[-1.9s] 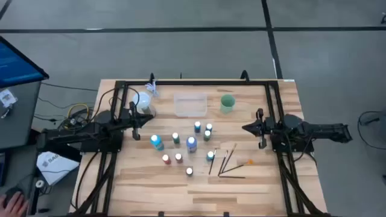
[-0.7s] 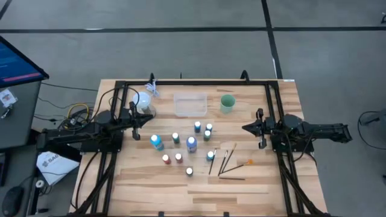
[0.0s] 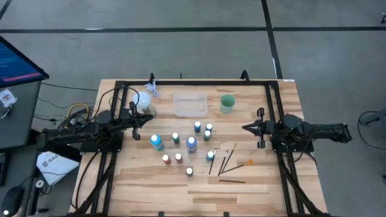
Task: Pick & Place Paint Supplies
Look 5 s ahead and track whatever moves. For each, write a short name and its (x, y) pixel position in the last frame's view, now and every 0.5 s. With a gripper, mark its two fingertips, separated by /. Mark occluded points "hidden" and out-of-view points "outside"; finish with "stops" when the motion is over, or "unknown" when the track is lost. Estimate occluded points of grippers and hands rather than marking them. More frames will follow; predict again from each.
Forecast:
large light blue paint bottle: (157, 143) (157, 143) (157, 143) (157, 143) (157, 143) (157, 143) (157, 143) (157, 143) (157, 142) (159, 140) (164, 123)
thin black paintbrush: (234, 181) (234, 181) (234, 184) (234, 184) (234, 184) (234, 183) (234, 184) (234, 188) (234, 192) (233, 198) (232, 206)
robot's left gripper: (153, 116)/(153, 116) (153, 115)/(153, 115) (149, 111)/(149, 111) (140, 108)/(140, 109) (162, 117)/(157, 128) (163, 132)/(160, 145) (159, 133)/(158, 146) (157, 131)/(157, 144) (158, 132)/(158, 142) (158, 135)/(158, 138) (160, 116)/(161, 119)

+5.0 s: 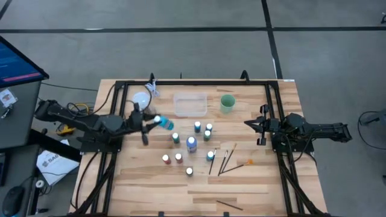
large light blue paint bottle: (164, 123) (171, 101) (177, 93) (179, 95) stops
robot's left gripper: (160, 116)/(161, 119) (173, 90)/(174, 93) (177, 85)/(178, 88) (179, 87)/(181, 89) (181, 90)/(182, 92) (180, 88)/(182, 92) (179, 87)/(182, 91) (174, 84)/(178, 92) (183, 99)/(183, 99) (182, 99)/(182, 99) (180, 96)/(180, 96)
robot's right gripper: (245, 122)/(245, 121) (245, 122)/(245, 121) (245, 122)/(245, 121) (245, 122)/(245, 121) (244, 122)/(245, 121) (244, 122)/(245, 121) (245, 121)/(245, 121) (249, 118)/(250, 114) stops

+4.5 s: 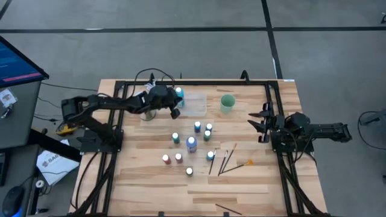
small blue paint bottle: (197, 127) (197, 127) (197, 127) (197, 127) (197, 127) (197, 127) (197, 127) (197, 127) (197, 128) (196, 124) (191, 112)
robot's left gripper: (182, 99)/(182, 99) (180, 96)/(180, 96) (182, 96)/(183, 97) (164, 95)/(167, 104) (152, 103)/(154, 111) (149, 109)/(150, 116) (151, 112)/(152, 119) stops
robot's right gripper: (248, 120)/(249, 114) (247, 120)/(248, 115) (251, 114)/(253, 108) (234, 109)/(238, 99) (207, 118)/(208, 109) (195, 125)/(196, 117) (196, 127)/(197, 119) (196, 128)/(197, 120) (196, 127)/(196, 121) (196, 127)/(196, 123) (190, 113)/(190, 109)

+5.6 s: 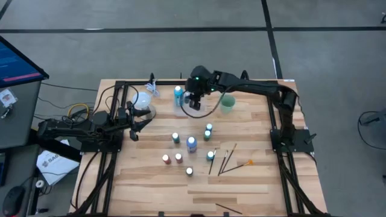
robot's right gripper: (186, 96)/(187, 93) (186, 97)/(186, 93) (186, 94)/(187, 91) (185, 96)/(187, 93) (185, 97)/(187, 93) (185, 97)/(187, 92) (184, 96)/(186, 89) (202, 106)/(204, 99) (216, 117)/(218, 108) (210, 121)/(212, 112) (208, 127)/(209, 118)

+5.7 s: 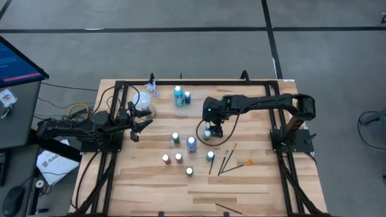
small navy paint bottle: (209, 129) (208, 129) (207, 126) (201, 112) (196, 97) (195, 94) (195, 95) stops
robot's right gripper: (209, 130)/(209, 121) (208, 130)/(208, 122) (207, 127)/(207, 123) (201, 114)/(201, 110) (195, 93)/(196, 89) (195, 93)/(196, 89) (195, 96)/(196, 93) (194, 95)/(195, 92) (193, 96)/(195, 92) (192, 96)/(194, 91) (190, 96)/(192, 90)

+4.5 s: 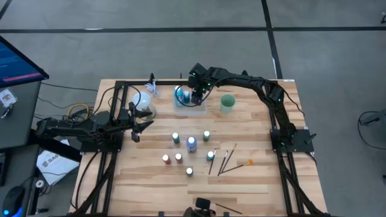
robot's right gripper: (192, 96)/(194, 91) (190, 96)/(192, 90) (197, 98)/(199, 90) (208, 119)/(209, 110) (205, 129)/(206, 120) (204, 133)/(205, 124) (204, 136)/(204, 127) (203, 134)/(203, 125) (203, 137)/(203, 128) stops

